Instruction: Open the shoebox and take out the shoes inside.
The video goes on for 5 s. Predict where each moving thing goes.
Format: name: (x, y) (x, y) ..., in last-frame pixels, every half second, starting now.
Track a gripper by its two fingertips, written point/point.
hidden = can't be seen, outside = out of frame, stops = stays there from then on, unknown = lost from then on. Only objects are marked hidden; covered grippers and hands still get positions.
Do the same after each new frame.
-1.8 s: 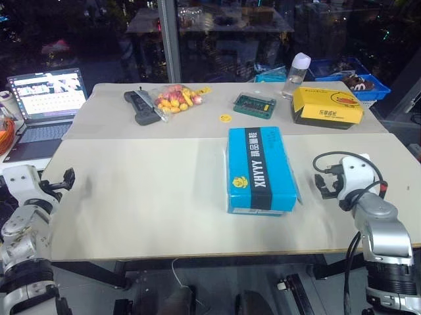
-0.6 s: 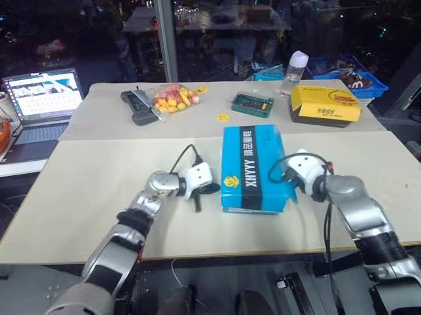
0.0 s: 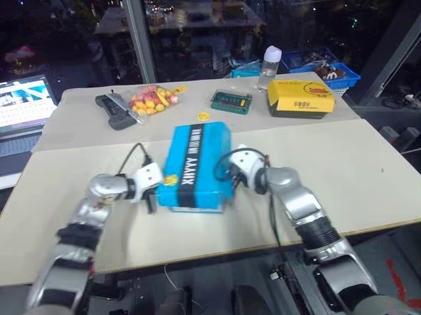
blue shoebox: (197, 167) (201, 168) (202, 168) (200, 168) (195, 166) (182, 167) (171, 168) (167, 168) stops
white child's shoe: hidden hidden hidden hidden hidden (183, 171) (173, 169) (168, 169) stops
white child's shoe: hidden hidden hidden hidden hidden (205, 174) (198, 172) (193, 171) stops
left gripper: (168, 187)/(166, 184) (173, 187)/(172, 185) (168, 185)/(167, 182) (154, 199)/(153, 197) (159, 227)/(157, 224) (168, 224)/(166, 221) (128, 192)/(126, 189) (99, 166)/(98, 163) (99, 152)/(97, 150) (115, 158)/(113, 155) (136, 169)/(134, 166)
right gripper: (226, 176)/(228, 169) (228, 176)/(231, 169) (232, 175)/(235, 170) (235, 181)/(237, 177) (222, 172)/(223, 167) (155, 82)/(159, 74) (184, 114)/(188, 109) (193, 153)/(196, 143) (175, 169)/(181, 151) (163, 176)/(173, 154) (162, 175)/(172, 154)

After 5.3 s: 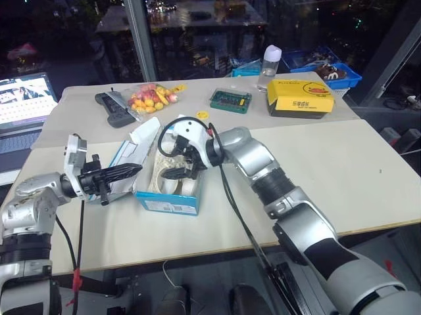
blue shoebox: (166, 168) (166, 168) (163, 168) (156, 166) (154, 167) (151, 167) (151, 167) (156, 166) (152, 167) (159, 168) (170, 161)
white child's shoe: (168, 169) (167, 169) (162, 162) (169, 134) (220, 119) (265, 162) (263, 161) (269, 162) (263, 161) (268, 165) hidden
white child's shoe: (193, 171) (192, 172) (188, 171) (179, 167) (175, 167) (171, 167) (171, 167) (175, 166) (171, 167) (177, 168) (188, 166)
left gripper: (143, 168)/(141, 165) (121, 161)/(119, 158) (116, 169)/(114, 166) (118, 171)/(116, 168) (118, 172)/(116, 169) (118, 173)/(116, 170) (118, 173)/(116, 170) (119, 172)/(117, 169) (119, 174)/(117, 172) stops
right gripper: (161, 175)/(170, 154) (159, 168)/(166, 158) (157, 147)/(162, 143) (168, 112)/(173, 108) (221, 98)/(225, 94) (258, 146)/(262, 139) (222, 114)/(228, 95) (159, 171)/(162, 149) (159, 173)/(163, 162) (167, 173)/(171, 165) (178, 167)/(181, 161)

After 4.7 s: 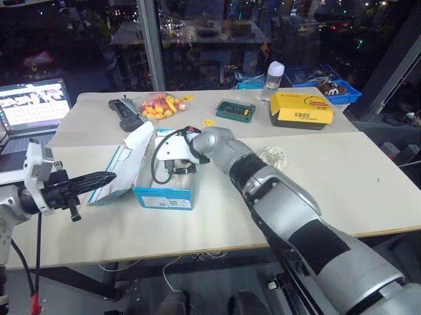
blue shoebox: (162, 168) (176, 156) (176, 156) (176, 156) (167, 159) (164, 162) stops
white child's shoe: (269, 167) hidden hidden (262, 161) stops
white child's shoe: (179, 169) (193, 164) (194, 166) (194, 167) (181, 162) (179, 129) (247, 106) (295, 138) (297, 168) (296, 173) (295, 173)
left gripper: (117, 176)/(115, 173) (117, 176)/(115, 173) (117, 175)/(115, 172) (117, 174)/(115, 171) (118, 174)/(116, 171) (121, 174)/(119, 171) (111, 172)/(109, 169) (107, 171)/(105, 168) (111, 171)/(109, 168) (116, 172)/(114, 169) (118, 171)/(116, 169)
right gripper: (173, 173)/(176, 166) (182, 162)/(185, 157) (182, 165)/(186, 160) (183, 168)/(187, 163) (174, 154)/(178, 149) (177, 113)/(181, 109) (249, 90)/(254, 86) (298, 125)/(303, 121) (295, 156)/(302, 150) (294, 147)/(306, 133) (286, 127)/(300, 112)

